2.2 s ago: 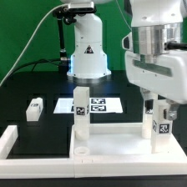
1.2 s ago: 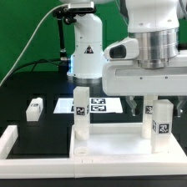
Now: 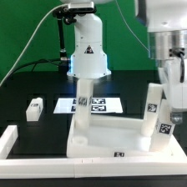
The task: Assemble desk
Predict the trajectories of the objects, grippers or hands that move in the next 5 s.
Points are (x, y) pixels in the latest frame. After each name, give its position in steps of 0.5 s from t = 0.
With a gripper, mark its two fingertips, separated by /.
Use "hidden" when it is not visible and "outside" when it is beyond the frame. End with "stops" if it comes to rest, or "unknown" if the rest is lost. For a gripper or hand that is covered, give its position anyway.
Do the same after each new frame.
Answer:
white desk top: (119, 138) (120, 140) (120, 141) (120, 141) (121, 141) (116, 140) (115, 140) (113, 138) (112, 138) stops
white desk leg: (164, 126) (162, 126) (160, 127) (160, 127) (159, 127) (155, 127) (155, 127) (153, 127) (151, 126) stops
white desk leg: (152, 110) (151, 111) (149, 112) (149, 112) (149, 112) (149, 112) (149, 111) (149, 111) (148, 111) (147, 111) (147, 111)
white desk leg: (84, 104) (83, 108) (82, 112) (82, 112) (82, 113) (81, 111) (81, 110) (83, 104) (82, 106) (80, 109) (80, 109)
gripper: (171, 115)/(173, 120) (170, 116)/(172, 121) (159, 113)/(184, 119) (146, 116)/(179, 119) (153, 117)/(168, 119) (150, 115)/(158, 120) (150, 115)/(153, 120) (152, 114)/(150, 120) (154, 114)/(149, 118) (158, 94)/(152, 101) (156, 84)/(150, 90)

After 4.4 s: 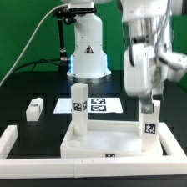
gripper: (157, 104)/(151, 112) (156, 84)/(150, 90) (140, 78)/(138, 82) (93, 70)/(99, 70) (66, 79)/(85, 77) (24, 92)/(47, 92) (20, 97)/(44, 97) (17, 99)/(40, 99) (19, 102)/(43, 99) (17, 102)/(40, 100) (14, 106)/(37, 105)

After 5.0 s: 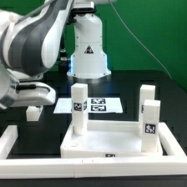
white desk leg: (35, 109) (34, 109) (34, 109) (33, 102) (30, 88) (26, 81) (23, 76) (49, 74) (50, 79) (66, 97) (69, 109)
gripper: (14, 106)/(37, 105) (20, 110)/(41, 110) (25, 110)/(35, 110) (25, 110)/(34, 110) (20, 87)/(31, 86) (23, 74)/(35, 73) (10, 67)/(24, 66) (43, 57)/(57, 56) (39, 58)/(53, 58) (63, 77)/(77, 76) (63, 91)/(76, 92)

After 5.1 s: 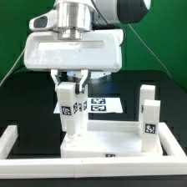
white desk top: (112, 139) (109, 140) (105, 140) (101, 140) (101, 140) (101, 140) (101, 140) (102, 140) (104, 139) (112, 138) (115, 138)
white desk leg: (151, 126) (148, 125) (144, 125) (140, 126) (140, 126) (140, 126) (140, 126) (140, 126) (143, 125) (151, 121) (155, 120)
white desk leg: (147, 111) (143, 111) (139, 111) (136, 111) (136, 111) (136, 111) (136, 111) (136, 111) (137, 110) (139, 108) (140, 107)
white desk leg: (80, 109) (76, 110) (72, 110) (70, 110) (70, 110) (70, 110) (70, 110) (70, 110) (70, 110) (74, 111) (75, 111)
white desk leg: (69, 111) (68, 117) (66, 121) (63, 120) (63, 120) (63, 120) (63, 120) (61, 120) (62, 120) (67, 121) (66, 123)
gripper: (63, 92)/(76, 93) (61, 100)/(74, 101) (62, 103)/(76, 105) (55, 102)/(74, 105) (49, 102)/(79, 106) (53, 98)/(83, 100) (51, 103)/(80, 103) (47, 108)/(65, 109) (52, 108)/(61, 111) (65, 108)/(63, 114) (68, 109)/(82, 117)

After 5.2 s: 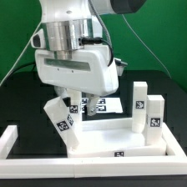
white desk top: (115, 138) (115, 138) (115, 138) (115, 138) (115, 138) (115, 138) (115, 138) (112, 138) (108, 139) (114, 141) (120, 141)
white desk leg: (155, 120) (155, 120) (155, 120) (155, 120) (155, 120) (155, 120) (155, 120) (152, 120) (148, 122) (154, 126) (160, 127)
white desk leg: (140, 107) (139, 107) (139, 107) (139, 107) (139, 107) (139, 107) (139, 107) (137, 107) (136, 109) (145, 111) (149, 112)
white desk leg: (75, 111) (74, 111) (74, 111) (74, 111) (74, 111) (74, 111) (74, 111) (72, 111) (70, 111) (78, 111) (81, 112)
white desk leg: (63, 123) (63, 124) (63, 124) (63, 124) (64, 124) (65, 123) (66, 123) (66, 123) (66, 123) (69, 123) (75, 123)
gripper: (67, 107)/(88, 113) (62, 98)/(85, 102) (42, 90)/(68, 91) (33, 101)/(59, 103) (35, 102)/(69, 99) (39, 102)/(72, 99) (51, 110)/(84, 107) (49, 110)/(82, 107) (58, 110)/(73, 108) (61, 109)/(73, 110) (76, 110)/(80, 113)

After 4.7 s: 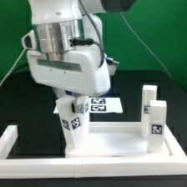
white desk top: (117, 141) (122, 142) (122, 142) (122, 142) (121, 142) (121, 142) (121, 142) (122, 142) (122, 142) (122, 142) (118, 142)
white desk leg: (157, 127) (162, 127) (162, 127) (162, 127) (162, 127) (161, 127) (162, 127) (162, 127) (162, 127) (162, 127) (159, 127)
white desk leg: (71, 123) (77, 124) (76, 123) (76, 123) (77, 123) (80, 122) (80, 125) (82, 127) (82, 127) (83, 127) (77, 127)
gripper: (65, 108)/(75, 111) (77, 110)/(79, 113) (67, 106)/(82, 110) (59, 107)/(86, 110) (65, 111)/(93, 109) (75, 110)/(88, 111) (71, 113)/(77, 117) (75, 113)/(76, 118) (70, 112)/(92, 118) (65, 118)/(97, 117) (76, 118)/(86, 119)

